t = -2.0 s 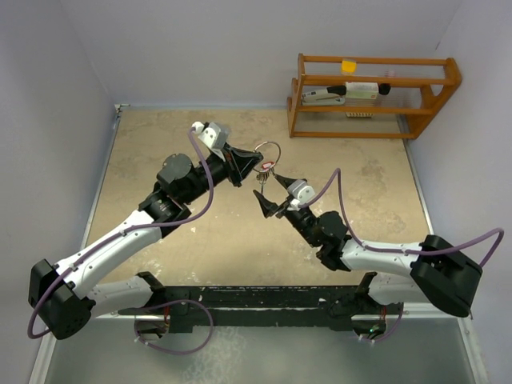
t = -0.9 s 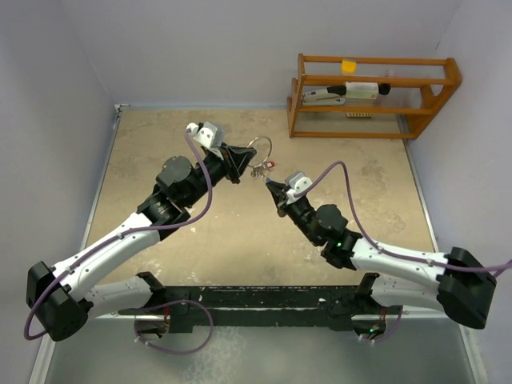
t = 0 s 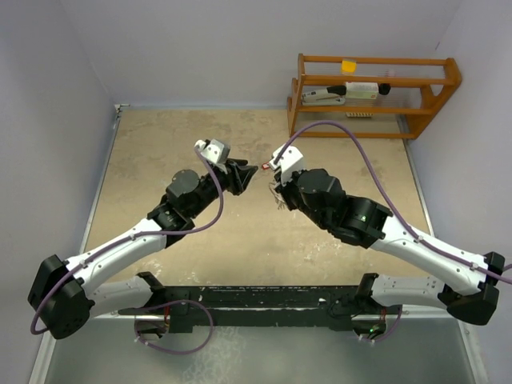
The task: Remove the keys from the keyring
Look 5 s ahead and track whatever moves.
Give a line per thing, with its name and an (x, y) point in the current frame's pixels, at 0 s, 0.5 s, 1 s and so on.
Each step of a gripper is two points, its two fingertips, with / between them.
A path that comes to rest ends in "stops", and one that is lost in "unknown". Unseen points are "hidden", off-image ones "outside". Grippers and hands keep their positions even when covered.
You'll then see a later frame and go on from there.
large metal keyring: (278, 195) (274, 196) (260, 191) hidden hidden hidden hidden hidden hidden hidden hidden
robot's left gripper: (248, 161)/(257, 166) (255, 168)/(260, 172) (249, 174)/(255, 179) (246, 170)/(259, 180) (253, 171)/(269, 184) (257, 167)/(275, 181) (257, 165)/(272, 176) (258, 165)/(270, 174) (258, 164)/(271, 174) (259, 165)/(269, 173) (264, 169)/(266, 170)
robot's right gripper: (280, 180)/(280, 180) (279, 177)/(279, 177) (279, 169)/(279, 168) (280, 164)/(281, 163) (276, 165)/(276, 164) (271, 167)/(271, 166) stops

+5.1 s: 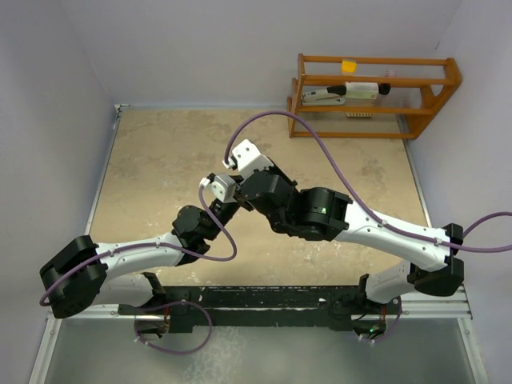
robot's right gripper: (270, 169)/(270, 168) (269, 169)/(270, 169) (269, 170)/(269, 169) (269, 170)/(269, 169) (270, 170)/(270, 170) (270, 171)/(271, 170) (271, 170)/(271, 170) (271, 170)/(272, 170) (272, 171)/(273, 171) (273, 176)/(273, 175) (273, 181)/(274, 181)

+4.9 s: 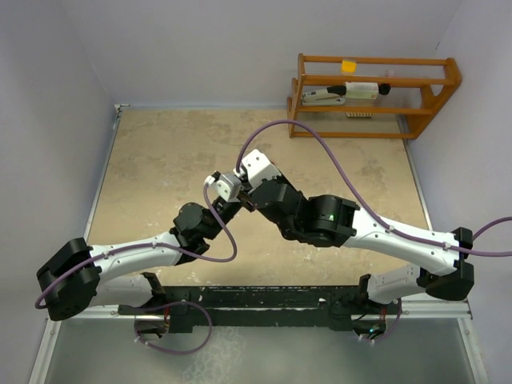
large metal keyring: hidden hidden hidden (253, 180) (249, 183) hidden hidden hidden hidden (222, 186) (222, 186)
robot's left gripper: (266, 169)/(268, 171) (266, 170)/(267, 171) (264, 169)/(266, 171) (253, 161)/(255, 162) (242, 169)/(244, 170) (229, 178)/(231, 178) (226, 183)/(227, 183) (230, 181)/(235, 181) (231, 171)/(244, 173) (210, 161)/(225, 162) (184, 168)/(198, 167)
robot's right gripper: (273, 181)/(274, 181) (274, 182)/(274, 182) (272, 182)/(272, 181) (284, 181)/(285, 181) (304, 174)/(304, 173) (310, 178)/(310, 178) (309, 186)/(310, 185) (301, 191)/(308, 190) (296, 186)/(309, 183) (305, 172)/(323, 168) (323, 175)/(342, 171)

